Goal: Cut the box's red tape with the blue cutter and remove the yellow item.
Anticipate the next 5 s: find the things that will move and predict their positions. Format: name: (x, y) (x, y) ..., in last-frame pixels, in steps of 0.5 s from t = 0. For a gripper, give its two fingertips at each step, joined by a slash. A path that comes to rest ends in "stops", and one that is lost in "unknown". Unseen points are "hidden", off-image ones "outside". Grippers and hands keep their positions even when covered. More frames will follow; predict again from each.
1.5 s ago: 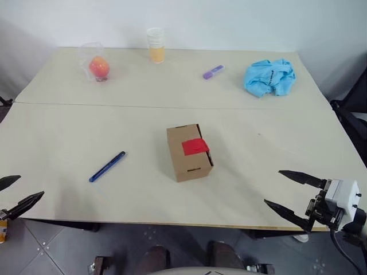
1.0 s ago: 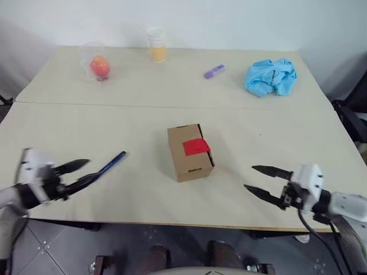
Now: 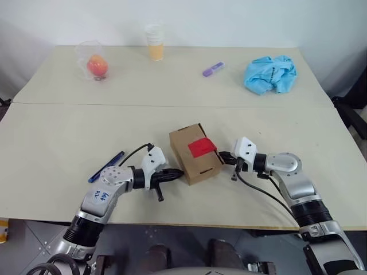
cardboard box with red tape: (196, 154) (197, 156) (198, 157) (197, 158) (196, 159) (195, 159) (196, 159) (199, 160) (202, 160) stops
blue cutter: (106, 167) (107, 167) (108, 167) (106, 168) (108, 169) (109, 170) (123, 176) (157, 191) (190, 205) (197, 207) (198, 205)
left gripper: (183, 172)/(183, 174) (133, 170)/(140, 177) (83, 169)/(96, 181) (67, 159)/(82, 175) (81, 166)/(90, 177) (95, 174)/(99, 180) (114, 181)/(115, 185) (145, 192)/(146, 197) (177, 202)/(177, 208) (184, 203)/(184, 210) (185, 202)/(185, 207)
right gripper: (218, 152)/(218, 155) (228, 155)/(226, 170) (238, 157)/(233, 185) (247, 159)/(240, 195) (246, 158)/(238, 193) (245, 157)/(235, 191) (239, 163)/(231, 193) (227, 182)/(222, 199) (214, 201)/(214, 206) (207, 205)/(207, 208) (202, 206)/(200, 210)

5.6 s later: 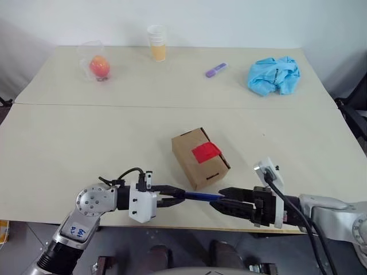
blue cutter: (203, 197) (205, 197) (207, 196) (208, 195) (215, 192) (249, 171) (268, 149) (236, 124) (238, 122) (235, 121) (233, 125)
left gripper: (185, 192)/(185, 199) (187, 192)/(187, 199) (189, 191)/(189, 198) (190, 191)/(190, 198) (190, 187)/(190, 194) (187, 164)/(188, 169) (187, 146)/(188, 148) (198, 143)/(198, 145) stops
right gripper: (218, 191)/(209, 203) (210, 191)/(202, 200) (206, 193)/(199, 199) (202, 193)/(197, 198) (208, 190)/(206, 194) (250, 169)/(248, 174) (274, 146)/(272, 151) (238, 122)/(236, 126) (239, 121)/(237, 125) (236, 120)/(235, 124) (235, 124)/(233, 128)

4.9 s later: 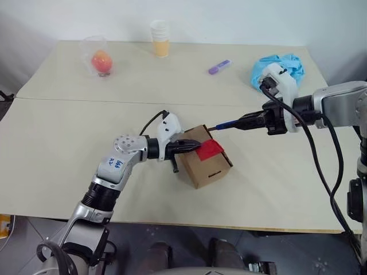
cardboard box with red tape: (203, 157) (202, 157) (201, 156) (198, 157) (195, 158) stops
blue cutter: (234, 124) (232, 130) (231, 135) (226, 131) (224, 121) (226, 128) (221, 122) (215, 126) (217, 123) (219, 127) (219, 127)
left gripper: (201, 143)/(201, 146) (200, 143)/(200, 146) (200, 144)/(200, 146) (199, 149)/(199, 151) (199, 153)/(199, 155) (192, 147)/(192, 150) (186, 144)/(186, 147) stops
right gripper: (235, 122)/(234, 126) (234, 128)/(233, 132) (233, 133)/(232, 137) (227, 130)/(226, 134) (224, 120)/(223, 123) (225, 127)/(224, 131) (220, 121)/(219, 125) (214, 126)/(213, 129) (217, 123)/(215, 126) (218, 127)/(217, 130) (218, 127)/(216, 130)

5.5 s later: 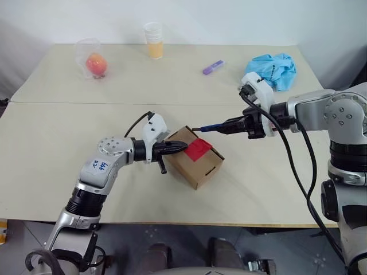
blue cutter: (218, 127) (216, 118) (217, 125) (218, 127) (217, 129) (216, 131) (218, 134) (219, 134) (220, 134) (221, 136) (222, 137)
left gripper: (188, 144)/(188, 147) (188, 144)/(188, 147) (188, 144)/(188, 147) (188, 144)/(188, 147) (190, 145)/(190, 147) (192, 145)/(192, 147) (194, 145)/(194, 147) stops
right gripper: (217, 127)/(216, 130) (215, 117)/(214, 121) (216, 125)/(214, 128) (217, 127)/(216, 131) (216, 129)/(215, 133) (216, 131)/(215, 135) (218, 135)/(217, 138) (220, 138)/(220, 140) (222, 140)/(222, 142) (226, 144)/(226, 146) (226, 146)/(226, 148)

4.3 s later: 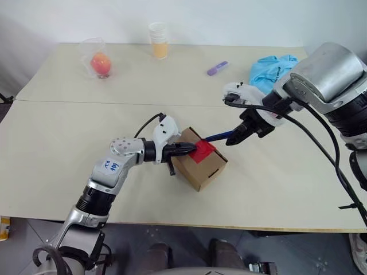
cardboard box with red tape: (197, 159) (197, 159) (196, 159) (197, 159) (196, 159) (195, 159) (195, 159) (195, 159) (190, 159) (190, 159) (187, 162)
blue cutter: (221, 136) (222, 137) (221, 137) (225, 139) (231, 146) (236, 151) (244, 158) (251, 133) (279, 134) (271, 151) (271, 151)
left gripper: (197, 147)/(197, 149) (196, 146)/(196, 149) (195, 146)/(195, 148) (196, 147)/(196, 149) (196, 146)/(196, 149) (196, 146)/(196, 148) (196, 146)/(196, 148) (188, 147)/(188, 149) (150, 162)/(150, 163) (156, 168)/(156, 170) (163, 166)/(163, 168)
right gripper: (226, 143)/(226, 145) (226, 145)/(226, 147) (225, 146)/(226, 149) (230, 149)/(230, 151) (237, 159)/(238, 161) (243, 165)/(244, 167) (253, 173)/(254, 175) (257, 150)/(258, 152) (276, 148)/(276, 150) (279, 141)/(271, 151) (226, 159)/(224, 164)

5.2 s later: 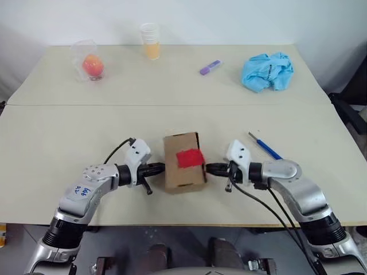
cardboard box with red tape: (185, 163) (179, 172) (181, 172) (183, 171) (185, 170) (186, 170) (187, 170) (193, 170) stops
left gripper: (166, 166)/(166, 168) (158, 175)/(158, 177) (161, 176)/(161, 179) (169, 171)/(169, 174) (180, 163)/(180, 166) (188, 158)/(188, 160) (187, 161)/(187, 163) (187, 163)/(187, 165) stops
right gripper: (205, 167)/(205, 169) (198, 180)/(198, 182) (201, 172)/(201, 174) (206, 162)/(203, 168) (211, 158)/(203, 168) (215, 155)/(202, 167) (216, 152)/(202, 165) (222, 152)/(212, 167) (224, 158)/(216, 168) (219, 165)/(219, 167) (206, 172)/(206, 174)

